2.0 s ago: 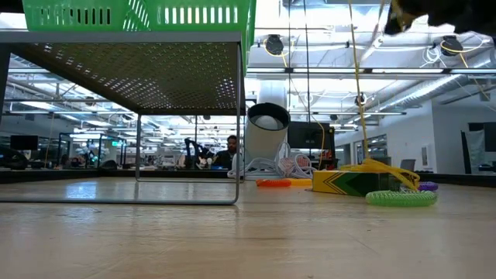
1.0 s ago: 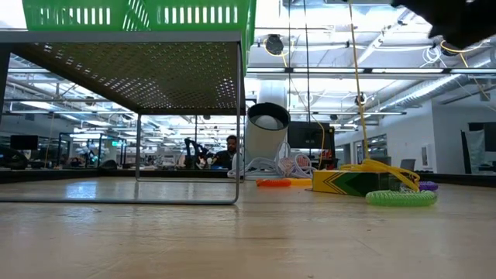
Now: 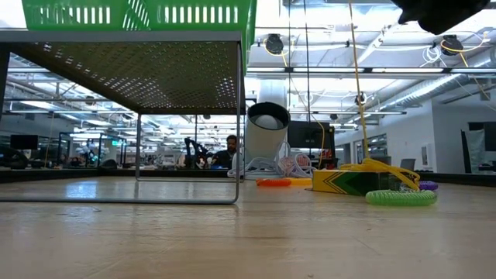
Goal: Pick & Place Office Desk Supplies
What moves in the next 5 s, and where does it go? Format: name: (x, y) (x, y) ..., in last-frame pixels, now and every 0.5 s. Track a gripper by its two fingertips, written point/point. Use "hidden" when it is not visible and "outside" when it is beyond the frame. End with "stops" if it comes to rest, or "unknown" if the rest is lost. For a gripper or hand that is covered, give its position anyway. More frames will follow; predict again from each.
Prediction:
robot's right gripper: outside outside outside outside outside outside/(326, 0) (356, 6)/(343, 21) (360, 3)/(347, 18) (360, 3)/(347, 19) (360, 5)/(347, 20) (355, 36)/(344, 47)

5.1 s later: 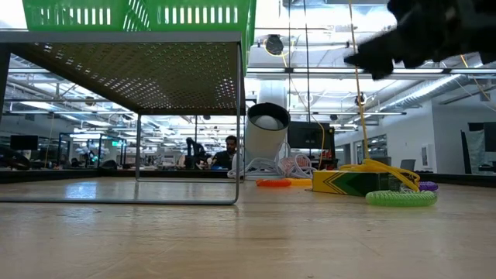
robot's left gripper: outside outside (161, 0)/outside stops
robot's right gripper: (359, 52)/(347, 62) (378, 144)/(367, 146) (377, 163)/(372, 164) (375, 163)/(374, 164) (376, 162)/(371, 164) (375, 157)/(370, 159) (375, 160)/(373, 161) (376, 162)/(375, 162) (365, 149)/(363, 150) (367, 158)/(363, 160) (368, 162)/(365, 163)

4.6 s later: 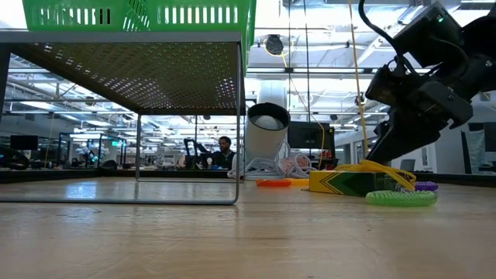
yellow rubber band: (376, 169) (373, 167) (370, 165) (368, 163) (369, 167) (368, 168) (368, 168) (374, 169) (376, 170) (373, 160) (370, 148)
robot's right gripper: (367, 160)/(363, 162) (368, 164)/(367, 164) (364, 159)/(364, 159) (360, 152)/(360, 152) (361, 154)/(356, 157) (358, 161)/(355, 162) (357, 161)/(355, 163) (387, 148)/(380, 155) (377, 146)/(369, 151) (381, 159)/(372, 161) (374, 165)/(373, 165)

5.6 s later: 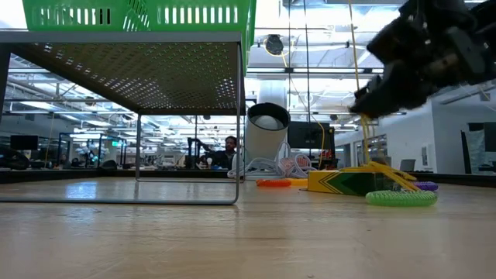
yellow rubber band: (366, 133) (365, 84) (365, 36) (364, 6) hidden hidden hidden (350, 4) hidden hidden hidden
robot's left gripper: (165, 1)/outside outside outside outside outside outside outside outside outside outside outside
robot's right gripper: (350, 104)/(350, 104) (342, 10)/(342, 10) outside outside outside outside outside outside outside/(346, 2) (374, 7)/(360, 24) (374, 8)/(360, 24)

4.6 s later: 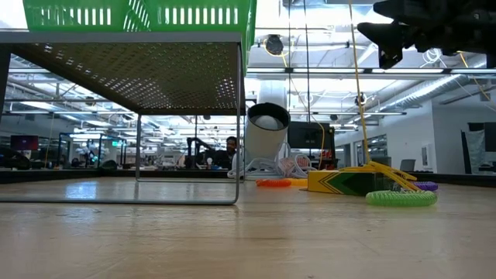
robot's left gripper: outside outside outside outside (111, 3)/outside outside outside outside outside (167, 5)/outside (168, 5)/outside
robot's right gripper: (374, 8)/(360, 24) (374, 8)/(360, 24) (374, 8)/(360, 24) (374, 8)/(360, 24) (374, 7)/(360, 24) (374, 13)/(360, 28) (373, 51)/(360, 64) (381, 142)/(374, 147) (397, 164)/(392, 169) (404, 145)/(396, 158) (427, 150)/(420, 166)

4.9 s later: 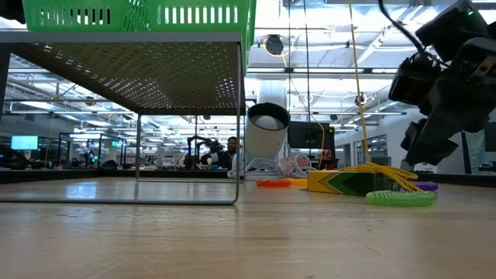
yellow rubber band: (391, 174) (390, 174) (387, 172) (385, 174) (380, 173) (378, 170) (378, 171) (377, 172) (370, 153) (352, 59) (356, 11)
robot's left gripper: (168, 5)/outside (168, 5)/outside (168, 3)/outside (169, 5)/outside (169, 5)/outside (169, 4)/outside (169, 4)/outside (169, 2)/outside (169, 2)/outside (170, 2)/outside outside
robot's right gripper: (417, 140)/(407, 156) (404, 151)/(403, 169) (408, 162)/(407, 178) (407, 162)/(406, 179) (398, 149)/(394, 167) (384, 133)/(379, 151) (378, 146)/(374, 160) (378, 162)/(378, 163) (353, 115)/(353, 115) (348, 12)/(348, 12) outside

